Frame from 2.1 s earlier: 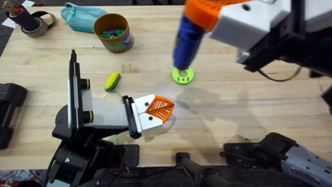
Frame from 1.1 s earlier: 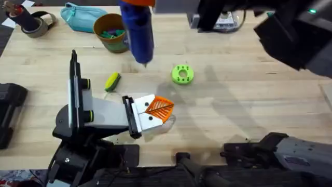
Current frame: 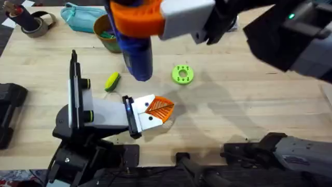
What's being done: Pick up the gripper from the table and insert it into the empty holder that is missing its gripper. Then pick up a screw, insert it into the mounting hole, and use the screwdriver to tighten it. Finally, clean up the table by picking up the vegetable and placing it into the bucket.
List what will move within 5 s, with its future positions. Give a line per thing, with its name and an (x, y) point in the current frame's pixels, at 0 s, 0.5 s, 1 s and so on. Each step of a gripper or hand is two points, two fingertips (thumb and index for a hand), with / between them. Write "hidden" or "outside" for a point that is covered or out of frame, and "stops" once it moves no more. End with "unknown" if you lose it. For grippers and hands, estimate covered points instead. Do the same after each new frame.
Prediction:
blue electric screwdriver: (130, 22) (127, 34) (130, 44) (131, 53) (129, 56) (130, 58) (130, 58) (130, 58) (131, 58) (133, 58) (135, 60)
right gripper: (112, 16)/(118, 0) (115, 40)/(119, 11) (120, 52)/(124, 22) (123, 62)/(127, 34) (122, 66)/(126, 37) (123, 68)/(127, 39) (123, 69)/(128, 39) (123, 69)/(128, 39) (124, 68)/(128, 38) (127, 68)/(131, 39) (128, 70)/(131, 41)

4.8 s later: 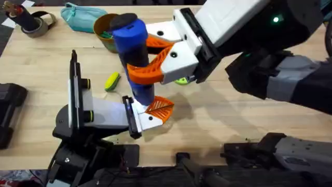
blue electric screwdriver: (135, 60) (134, 61) (133, 62) (133, 61) (132, 61) (132, 60) (131, 55) (128, 31) (124, 7) (143, 12) (172, 19)
right gripper: (128, 70)/(132, 41) (127, 71)/(131, 42) (126, 72)/(130, 43) (126, 71)/(130, 42) (126, 69)/(129, 41) (126, 69)/(129, 41) (126, 69)/(129, 41) outside outside outside (152, 11)/(162, 3)

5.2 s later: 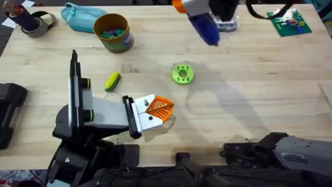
blue electric screwdriver: (193, 15) (213, 23) (221, 43) (222, 49) (224, 54) (224, 56) stops
left gripper: (174, 104)/(174, 105) (174, 104)/(174, 105) (174, 104)/(174, 105) (174, 103)/(174, 105) (174, 103)/(174, 105) (171, 96)/(171, 98) (161, 81)/(169, 91) (149, 65)/(171, 88) (112, 56)/(144, 65) (106, 58)/(130, 70) (108, 64)/(127, 74)
right gripper: (174, 5)/(184, 0) (197, 24)/(205, 10) (205, 47)/(213, 35) (207, 52)/(214, 41) (209, 58)/(215, 46) (209, 63)/(216, 46) (210, 60)/(218, 33) (211, 51)/(219, 15) (211, 44)/(224, 7) (212, 68)/(222, 35) (212, 77)/(220, 47)

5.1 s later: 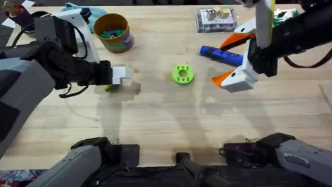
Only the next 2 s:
blue electric screwdriver: (225, 57) (225, 57) (225, 57) (224, 60) (222, 75)
left gripper: (108, 65)/(126, 74) (108, 65)/(126, 74) (108, 65)/(126, 74) (108, 62)/(128, 72) (106, 61)/(126, 68)
right gripper: (212, 79)/(220, 49) (212, 79)/(220, 49) (212, 78)/(222, 48) (217, 76)/(235, 49) (222, 73)/(246, 51)
human hand: outside outside (221, 103)/(228, 99) (213, 60)/(226, 53) (215, 77)/(228, 71)

